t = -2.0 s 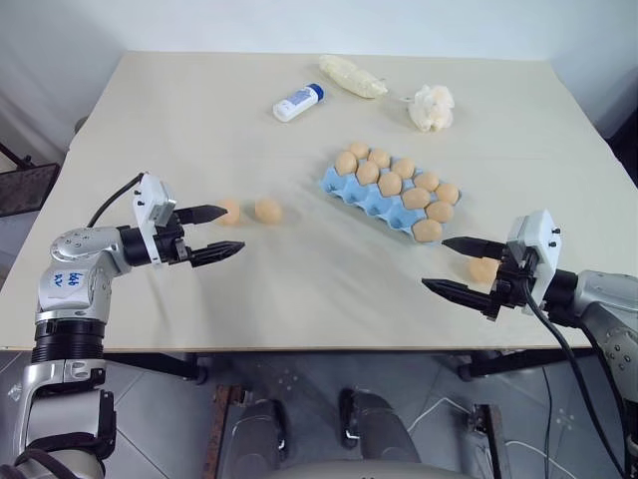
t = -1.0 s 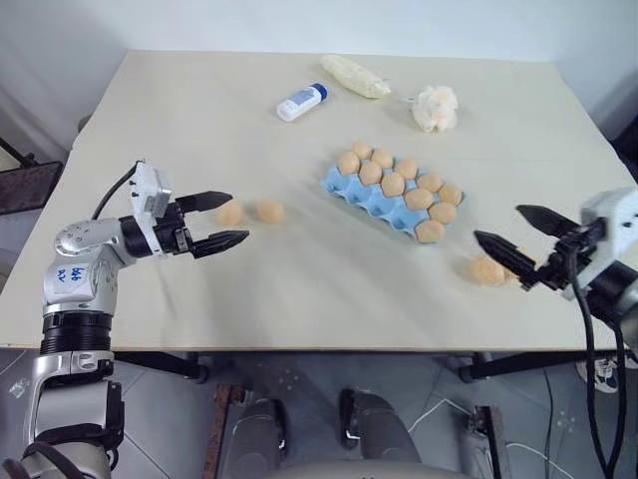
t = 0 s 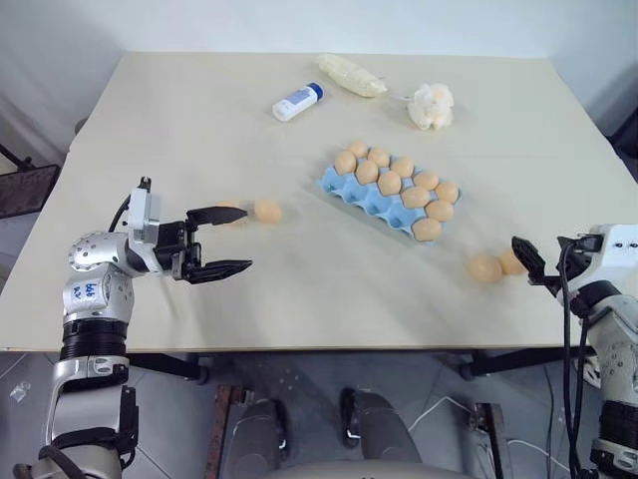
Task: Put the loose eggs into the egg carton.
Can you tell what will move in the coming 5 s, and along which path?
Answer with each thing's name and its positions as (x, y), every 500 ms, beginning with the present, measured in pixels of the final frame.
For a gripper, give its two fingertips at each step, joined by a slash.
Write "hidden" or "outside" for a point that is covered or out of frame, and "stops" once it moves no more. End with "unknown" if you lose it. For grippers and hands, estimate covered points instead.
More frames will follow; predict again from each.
brown egg: (512, 261) (512, 261) (515, 261) (522, 260) (492, 175) (414, 198) (405, 213) stops
brown egg: (484, 268) (484, 268) (471, 271) (464, 272) (469, 270) hidden hidden (493, 267) stops
right gripper: (512, 237)/(557, 237) (500, 242)/(549, 242) (494, 245)/(542, 245) (501, 252)/(538, 249) (470, 170)/(512, 167) (395, 197)/(430, 187) (383, 202)/(426, 185) (492, 237)/(539, 217) (483, 247)/(528, 230) (473, 258)/(517, 244) (471, 260)/(506, 251)

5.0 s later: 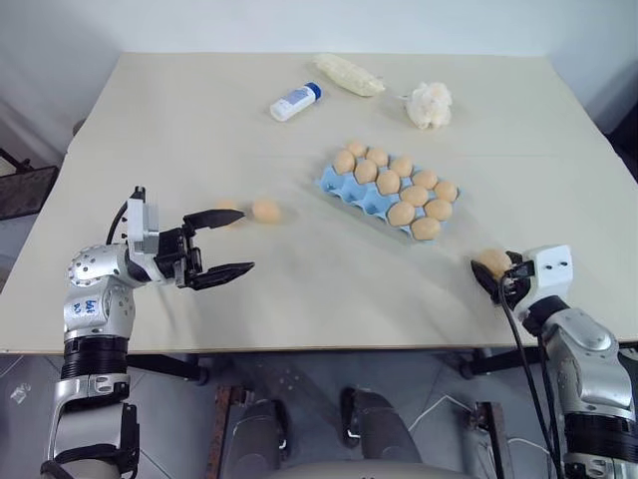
brown egg: (492, 264) (489, 209) (384, 183) (369, 199) (373, 201) (376, 201) (382, 202) stops
brown egg: (268, 211) (264, 212) (264, 212) (259, 212) (263, 212) (266, 211) (272, 210) (274, 210) (276, 210) (280, 209) (284, 208)
left gripper: (245, 214)/(255, 263) (243, 216)/(253, 265) (242, 213)/(254, 261) (238, 215)/(251, 263) (224, 206)/(243, 251) (150, 211)/(191, 232) (140, 229)/(191, 229) (188, 217)/(238, 216) (235, 205)/(285, 204) (258, 203)/(297, 205) (270, 201)/(301, 205)
right gripper: (471, 260)/(506, 251) (466, 203)/(505, 199) (366, 184)/(400, 173) (344, 200)/(384, 183) (389, 205)/(423, 172) (448, 256)/(472, 219) (454, 268)/(469, 227) (451, 268)/(466, 227) (448, 268)/(462, 227) (447, 269)/(462, 228) (447, 272)/(464, 232)

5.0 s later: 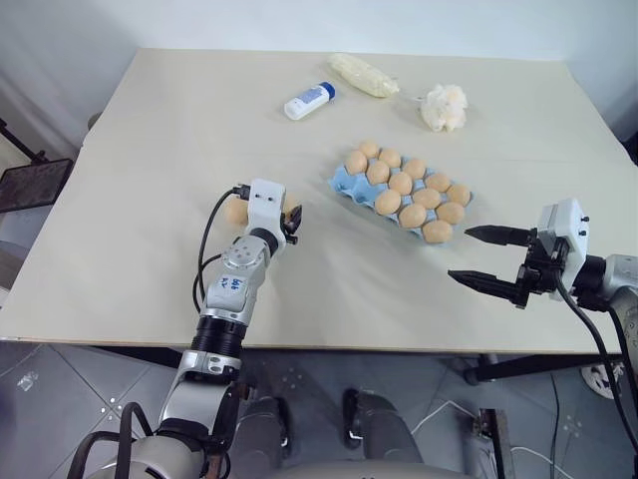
brown egg: (284, 208) (329, 166) (366, 170) (367, 179) (369, 189) (366, 188) (363, 188) (365, 188) stops
brown egg: (237, 211) (243, 209) (245, 209) (243, 209) (241, 209) (241, 208) (238, 209) (241, 201) (249, 181) (257, 161) (307, 157)
left gripper: (270, 201)/(301, 205) (316, 159)/(349, 166) (353, 161)/(387, 170) (348, 167)/(385, 179) (334, 174)/(376, 194) (276, 226)/(309, 250) (212, 238)/(249, 256) (193, 210)/(233, 224) (216, 182)/(253, 196) (240, 154)/(272, 167) (297, 148)/(325, 163)
right gripper: (447, 272)/(464, 232) (453, 272)/(473, 233) (459, 278)/(482, 238) (460, 279)/(484, 240) (461, 274)/(484, 235) (456, 260)/(480, 218) (450, 257)/(475, 216) (447, 257)/(471, 216) (447, 258)/(472, 219) (447, 259)/(473, 221) (453, 261)/(482, 224)

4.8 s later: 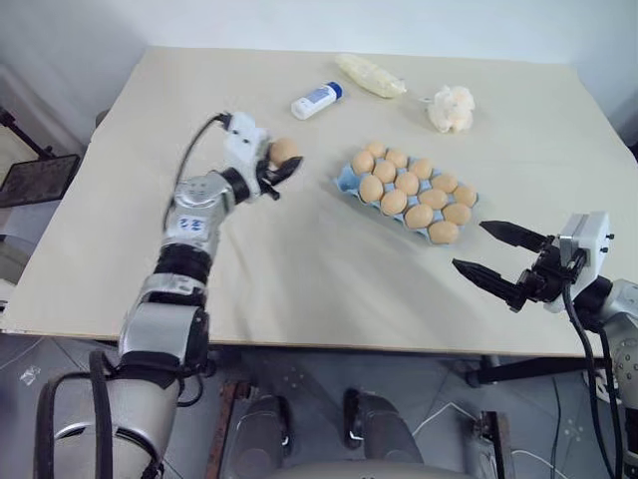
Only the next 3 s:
brown egg: (283, 153) (342, 165) (342, 159) (344, 161) (346, 172) (344, 178) (343, 178)
left gripper: (273, 144)/(303, 157) (334, 155)/(359, 172) (333, 150)/(358, 164) (332, 148)/(367, 162) (325, 147)/(365, 161) (286, 166)/(316, 187) (249, 194)/(267, 224)
right gripper: (452, 260)/(478, 224) (456, 261)/(486, 225) (457, 263)/(489, 227) (457, 265)/(489, 230) (455, 264)/(488, 229) (451, 262)/(478, 224) (445, 263)/(463, 221)

